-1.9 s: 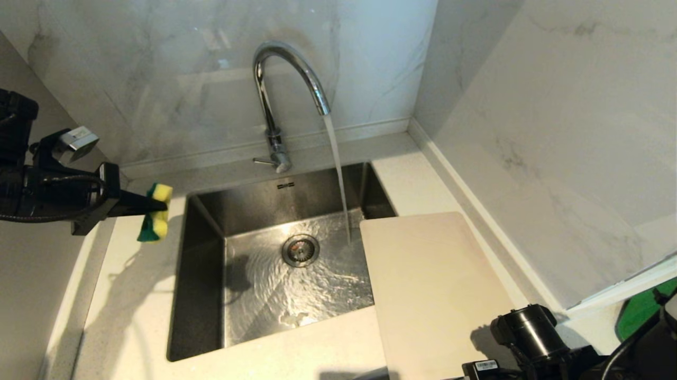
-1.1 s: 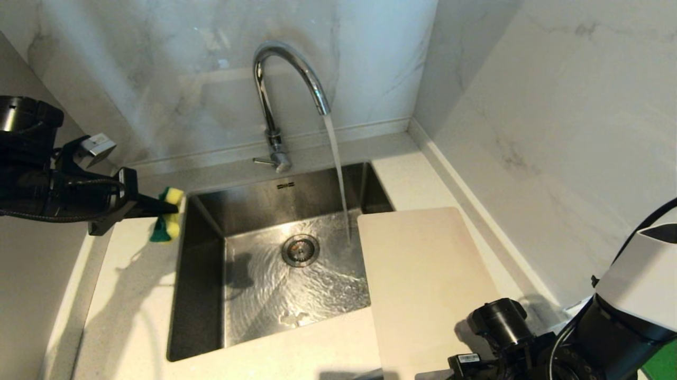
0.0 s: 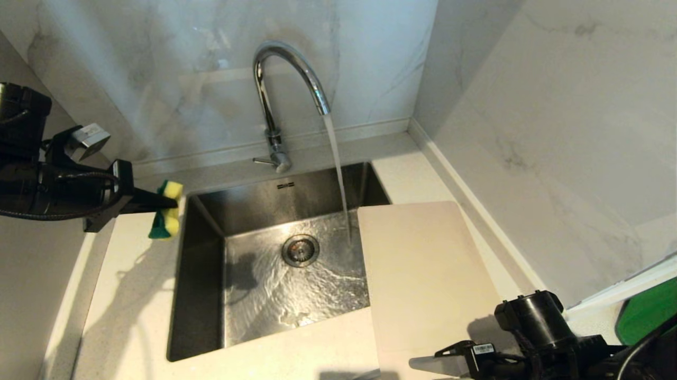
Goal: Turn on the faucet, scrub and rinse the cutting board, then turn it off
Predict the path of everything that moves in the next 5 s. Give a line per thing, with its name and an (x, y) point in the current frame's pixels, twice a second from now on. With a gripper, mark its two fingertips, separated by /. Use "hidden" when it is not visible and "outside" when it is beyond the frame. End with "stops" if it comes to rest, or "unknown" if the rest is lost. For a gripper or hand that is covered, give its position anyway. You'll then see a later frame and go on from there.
yellow and green sponge: (165, 210) (161, 207) (157, 209) (152, 212) (152, 216) (155, 221) (158, 226) (163, 230) (167, 233) (172, 235) (177, 235)
robot's left gripper: (170, 208)/(171, 207) (166, 205)/(167, 204) (155, 204)/(156, 203) (152, 208)/(153, 208) (155, 212)/(156, 212) (156, 214)/(157, 214) (164, 223)/(165, 223) (167, 228)/(168, 228) (172, 231)/(173, 230) (176, 232)/(177, 232) (180, 231)/(181, 231)
robot's right gripper: outside/(440, 361) outside/(439, 348) (443, 345)/(445, 317) (467, 260)/(467, 259) (554, 221)/(555, 221) (630, 260)/(631, 260) outside outside outside outside outside

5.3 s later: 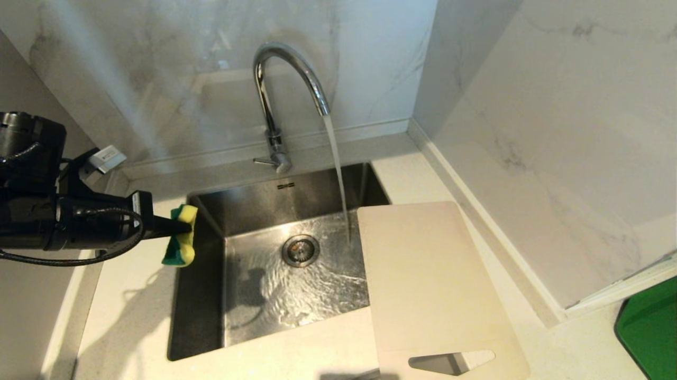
yellow and green sponge: (181, 235) (181, 238) (173, 245) (142, 270) (124, 301) (126, 316) stops
robot's left gripper: (184, 231)/(185, 231) (184, 235)/(185, 234) (180, 239)/(181, 238) (146, 263)/(147, 262) (122, 302)/(123, 301) (130, 314)/(131, 313) (112, 317)/(142, 310) (108, 279)/(145, 270) (160, 201)/(161, 200) (211, 158)/(211, 158) (252, 153)/(252, 152)

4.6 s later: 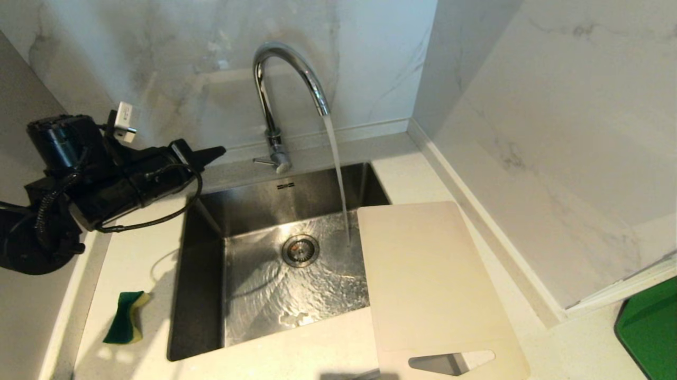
robot's left gripper: (221, 154)/(221, 153) (257, 149)/(258, 148) (279, 152)/(280, 152) (283, 158)/(283, 158) (282, 158)/(282, 158) (277, 149)/(278, 149) (267, 146)/(267, 146) (262, 144)/(263, 144) (263, 122)/(264, 122) (172, 106)/(173, 106) (43, 109)/(44, 109)

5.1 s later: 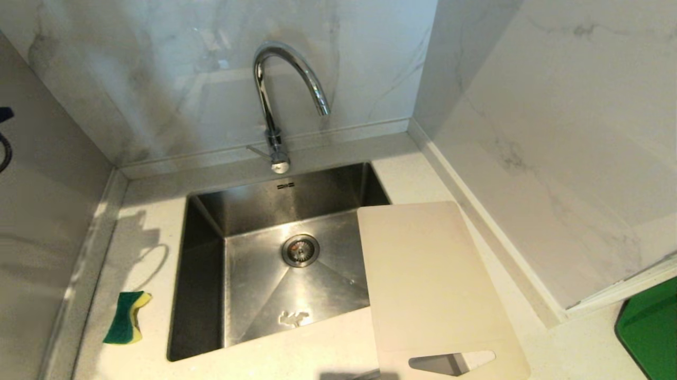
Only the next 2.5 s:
robot's left gripper: (12, 118)/(13, 118) (16, 219)/(18, 219) outside outside outside outside

